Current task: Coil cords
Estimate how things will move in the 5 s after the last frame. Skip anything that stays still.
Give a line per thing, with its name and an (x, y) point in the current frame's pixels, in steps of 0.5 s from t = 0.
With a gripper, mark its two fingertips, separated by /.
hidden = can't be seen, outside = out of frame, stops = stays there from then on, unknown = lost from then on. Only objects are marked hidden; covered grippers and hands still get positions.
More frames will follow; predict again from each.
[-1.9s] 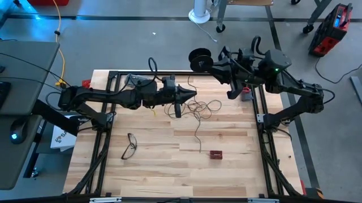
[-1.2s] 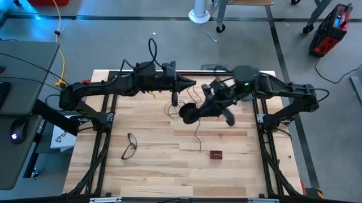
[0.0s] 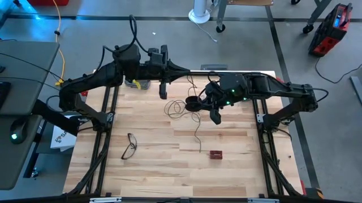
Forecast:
black spool: (193, 104) (188, 103) (183, 86) (183, 86) (177, 90) (184, 86) (187, 82) (180, 88) (174, 90) (174, 91) (176, 88)
robot's left gripper: (188, 70)/(188, 70) (185, 64)/(185, 64) (186, 68)/(186, 68) (185, 64)/(185, 64) (186, 62)/(186, 62) (170, 51)/(170, 51) (166, 51)/(166, 51) (175, 52)/(175, 52) (178, 52)/(178, 52) (183, 64)/(183, 64) (179, 58)/(179, 58)
robot's right gripper: (197, 108)/(197, 108) (192, 107)/(192, 107) (188, 90)/(188, 90) (188, 91)/(188, 91) (180, 96)/(180, 96) (188, 93)/(188, 93) (192, 86)/(192, 86) (185, 94)/(185, 94) (178, 96)/(178, 96) (179, 95)/(179, 95) (181, 93)/(181, 93)

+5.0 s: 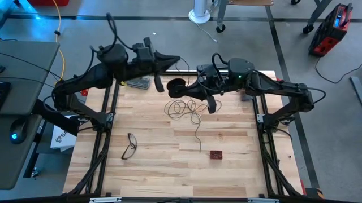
black spool: (176, 88) (187, 79) (196, 74) (203, 64) (206, 59) stops
robot's left gripper: (179, 58)/(179, 58) (171, 59)/(171, 59) (159, 53)/(159, 53) (168, 75)/(168, 75) (188, 86)/(188, 86) (198, 86)/(199, 87) (194, 81)/(196, 87) (184, 86)/(186, 93) (182, 83)/(184, 90) (179, 82)/(181, 88) (182, 85)/(183, 90)
robot's right gripper: (181, 93)/(181, 93) (189, 83)/(189, 83) (200, 78)/(200, 78) (206, 70)/(206, 70) (208, 65)/(208, 65) stops

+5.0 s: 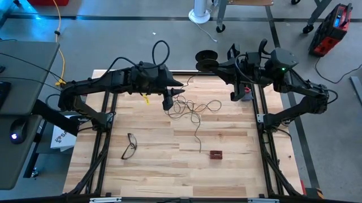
black spool: (206, 61) (206, 61) (200, 75) (186, 98) (176, 108) (172, 109) (172, 104) (176, 95) (175, 92) (172, 95) (171, 106)
robot's left gripper: (182, 85)/(183, 90) (182, 87)/(183, 89) (185, 87)/(185, 87) (190, 88)/(190, 88) (185, 79)/(185, 79) (184, 73)/(184, 73) (185, 71)/(185, 72) (188, 76)/(188, 76) (186, 79)/(186, 79) (187, 85)/(187, 85) (185, 79)/(185, 79)
robot's right gripper: (209, 67)/(209, 67) (209, 68)/(209, 68) (207, 76)/(207, 76) (192, 102)/(192, 102) (182, 117)/(182, 117) (179, 116)/(179, 116) (176, 108)/(176, 108) (179, 95)/(179, 95) (179, 94)/(179, 94) (176, 101)/(176, 101) (177, 112)/(177, 112)

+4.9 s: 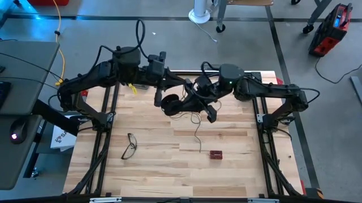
black spool: (171, 105) (173, 110) (184, 90) (193, 77) (200, 69) (204, 67) stops
robot's left gripper: (185, 81)/(185, 81) (174, 63)/(174, 63) (159, 57)/(159, 57) (161, 80)/(161, 80) (178, 84)/(179, 85) (184, 87)/(185, 93) (186, 91)/(187, 99) (182, 94)/(183, 101) (185, 94)/(186, 102) (187, 96)/(187, 104) (189, 97)/(189, 104)
robot's right gripper: (177, 110)/(177, 110) (179, 114)/(179, 114) (188, 95)/(188, 95) (199, 77)/(199, 77) (203, 73)/(203, 73) (206, 74)/(206, 74) stops

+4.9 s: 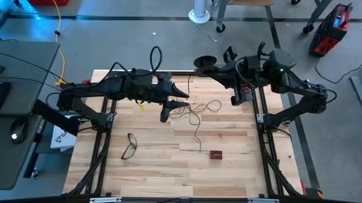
black spool: (206, 66) (205, 66) (205, 67) (204, 69) (196, 82) (189, 95) (184, 99) (194, 85) (198, 78) (205, 76) (212, 73)
robot's left gripper: (188, 97)/(188, 103) (188, 96)/(188, 101) (187, 98)/(187, 101) (187, 99)/(187, 99) (194, 98)/(194, 98) (196, 93)/(196, 93) (192, 86)/(192, 86) (179, 86)/(179, 86) (183, 91)/(183, 91) (196, 91)/(196, 91) (198, 95)/(198, 98)
robot's right gripper: (208, 73)/(208, 73) (207, 74)/(207, 74) (207, 74)/(207, 74) (207, 74)/(207, 74) (197, 97)/(197, 97) (192, 105)/(192, 105) (190, 106)/(190, 106) (196, 89)/(196, 89) (203, 86)/(203, 86) (212, 79)/(212, 79) (217, 78)/(217, 78)

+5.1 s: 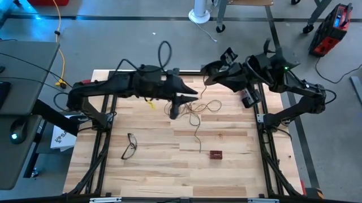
black spool: (213, 73) (208, 74) (203, 76) (203, 76) (203, 76) (202, 81) (191, 105) (186, 114) (183, 106) (185, 94) (193, 82)
robot's left gripper: (196, 93)/(197, 98) (196, 87)/(195, 95) (197, 91)/(195, 98) (196, 93)/(195, 98) (197, 95)/(196, 98) (198, 95)/(198, 96) (197, 90)/(197, 90) (189, 86)/(189, 86) (185, 84)/(185, 84) (176, 84)/(176, 84) (178, 80)/(178, 81)
robot's right gripper: (217, 79)/(217, 79) (212, 81)/(212, 81) (206, 83)/(206, 83) (207, 83)/(207, 83) (207, 83)/(207, 83) (206, 88)/(206, 88) (198, 116)/(198, 116) (191, 118)/(191, 118) (189, 114)/(189, 114) (190, 95)/(190, 95) (200, 83)/(200, 83)

